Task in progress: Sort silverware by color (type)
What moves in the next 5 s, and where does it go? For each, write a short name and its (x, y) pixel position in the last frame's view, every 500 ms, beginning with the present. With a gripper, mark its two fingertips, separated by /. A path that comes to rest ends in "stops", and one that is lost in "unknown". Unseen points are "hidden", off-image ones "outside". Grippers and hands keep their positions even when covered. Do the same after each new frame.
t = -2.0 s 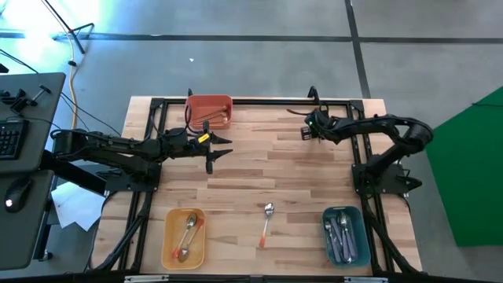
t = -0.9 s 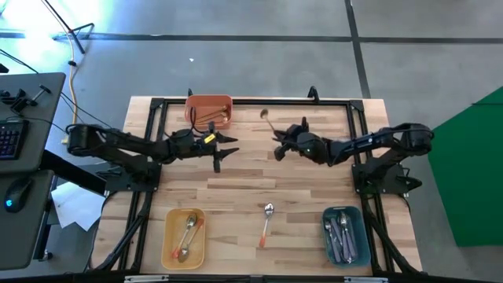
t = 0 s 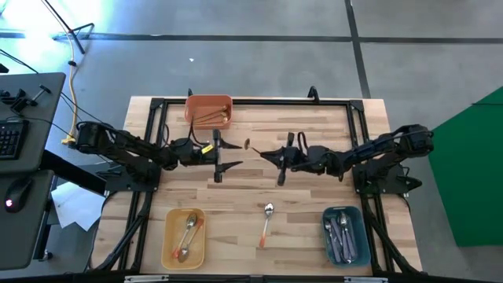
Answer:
small gold spoon: (255, 150) (255, 156) (256, 158) (255, 158) (229, 156) hidden hidden hidden hidden hidden hidden
robot's left gripper: (243, 148)/(243, 161) (254, 156)/(252, 169) (264, 162)/(263, 168) (262, 161)/(262, 161) (240, 155)/(240, 155) (211, 174)/(211, 174) (190, 216)/(190, 216) (187, 214)/(187, 214) (198, 150)/(199, 150) (205, 110)/(205, 110) (215, 94)/(215, 94)
robot's right gripper: (261, 153)/(261, 153) (261, 160)/(261, 160) (261, 161)/(261, 160) (261, 159)/(261, 157) (264, 150)/(268, 141) (269, 142)/(269, 142) (269, 143)/(269, 143) (269, 143)/(269, 143) (274, 134)/(274, 134) (294, 120)/(294, 120) (290, 120)/(290, 120)

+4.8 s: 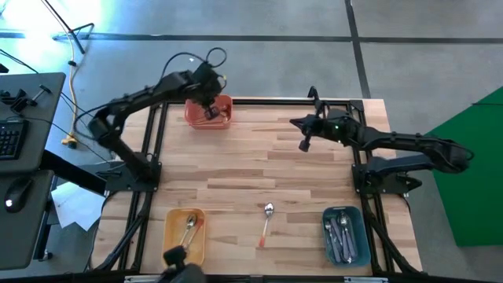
robot's left gripper: (211, 100)/(211, 100) (213, 99)/(213, 99) (209, 112)/(209, 112) (210, 117)/(210, 117) (210, 117)/(210, 117) (210, 116)/(210, 118) (209, 101)/(211, 106) (225, 127)/(226, 129) (230, 154)/(230, 156) (230, 165)/(230, 167) (228, 168)/(228, 170)
robot's right gripper: (290, 121)/(290, 121) (290, 120)/(290, 120) (289, 120)/(289, 120) (288, 120)/(288, 120) (288, 120)/(288, 120) (288, 119)/(288, 119) (287, 122)/(287, 122) (282, 136)/(282, 136) (277, 178)/(277, 174) (274, 214)/(271, 204) (271, 218)/(264, 210)

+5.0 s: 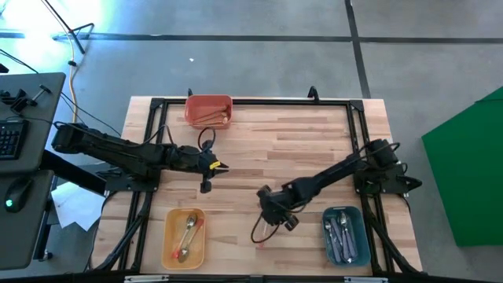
orange-handled silver spoon: (266, 224) hidden hidden hidden (250, 187) (247, 181) (222, 180) (194, 219) (190, 226) (186, 234) (183, 239)
robot's left gripper: (228, 168)/(228, 170) (229, 169)/(229, 171) (243, 182)/(243, 189) (243, 178)/(243, 189) (239, 182)/(239, 186) (234, 180)/(234, 180) (205, 186)/(205, 186) (173, 221)/(173, 221) (155, 235)/(155, 235) (164, 235)/(164, 235) (165, 229)/(165, 229)
robot's right gripper: (271, 218)/(264, 210) (265, 212)/(264, 211) (265, 184)/(265, 184) (263, 178)/(263, 178) (260, 177)/(260, 177) (259, 171)/(258, 168) (265, 138)/(265, 137) (264, 117)/(264, 117) stops

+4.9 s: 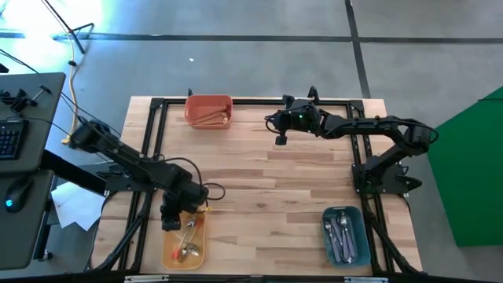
robot's left gripper: (167, 230)/(167, 231) (163, 227)/(163, 228) (170, 217)/(170, 221) (174, 213)/(173, 217) (187, 206)/(186, 211) (241, 179)/(241, 180) (247, 161)/(247, 161) (237, 157)/(237, 157) (218, 151)/(218, 151) (207, 148)/(207, 149) (198, 145)/(198, 146)
robot's right gripper: (265, 117)/(265, 117) (265, 117)/(265, 117) (265, 117)/(265, 117) (265, 118)/(265, 118) (264, 120)/(264, 120) (269, 127)/(269, 127) (285, 140)/(285, 140) (301, 149)/(301, 149) (307, 148)/(307, 148) (314, 149)/(314, 149) (317, 143)/(317, 143)

